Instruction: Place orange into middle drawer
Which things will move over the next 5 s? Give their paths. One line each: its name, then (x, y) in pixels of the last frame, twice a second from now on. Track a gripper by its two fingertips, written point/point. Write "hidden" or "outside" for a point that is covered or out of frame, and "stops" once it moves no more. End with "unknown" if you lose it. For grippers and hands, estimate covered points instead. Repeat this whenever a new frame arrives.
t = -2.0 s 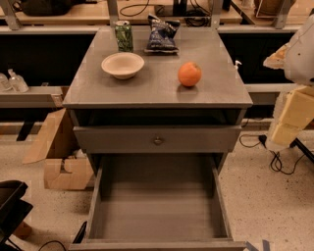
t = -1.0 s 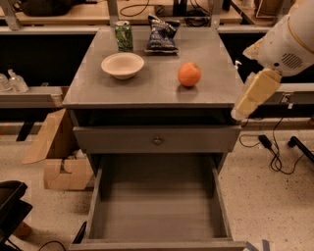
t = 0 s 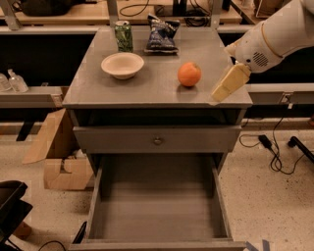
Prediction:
orange: (189, 74) (189, 74) (189, 74) (189, 74) (189, 74) (176, 76) (171, 77) (170, 77) (169, 77) (167, 77) (165, 76)
gripper with yellow fingers: (211, 102)/(215, 90) (203, 91)/(205, 80) (192, 80)/(195, 71) (181, 74)/(184, 65) (176, 78)/(181, 70) (167, 85)/(173, 74) (163, 88)/(170, 76) (162, 88)/(169, 76) (161, 89)/(168, 76) (159, 89)/(166, 76) (158, 90)/(165, 76)

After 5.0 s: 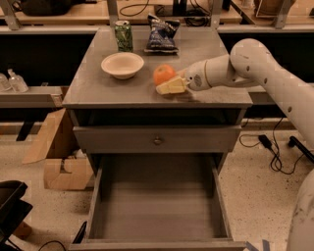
gripper with yellow fingers: (158, 90)/(165, 76) (155, 95)/(164, 74) (156, 95)/(164, 74) (159, 89)/(166, 74) (158, 87)/(165, 74) (154, 94)/(163, 74) (155, 91)/(162, 70) (153, 88)/(160, 68) (151, 86)/(159, 67) (151, 82)/(158, 70) (151, 81)/(157, 71)

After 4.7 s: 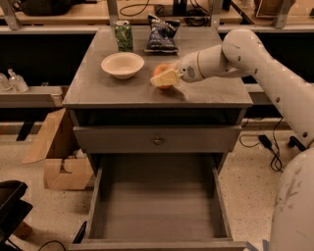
orange: (165, 76) (165, 76) (169, 74) (187, 71) (204, 78) (217, 114) (219, 131) (198, 156) (177, 181) (167, 192) (162, 191)
gripper with yellow fingers: (152, 81)/(158, 71) (152, 80)/(158, 70) (156, 77)/(161, 67) (173, 77)/(179, 65) (187, 85)/(195, 70) (197, 119)/(205, 105) (200, 136)/(208, 122) (181, 162)/(188, 149) (162, 187)/(168, 175) (155, 198)/(160, 186) (150, 196)/(155, 185)

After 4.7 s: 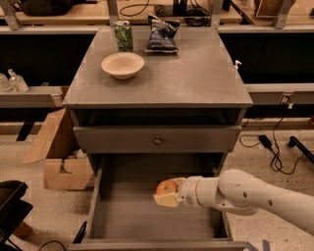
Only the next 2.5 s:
orange: (167, 192) (159, 190) (152, 189) (150, 194) (148, 195) (148, 195)
gripper with yellow fingers: (155, 198)/(160, 186) (147, 195)/(152, 185) (140, 193)/(145, 184) (139, 197)/(144, 189) stops

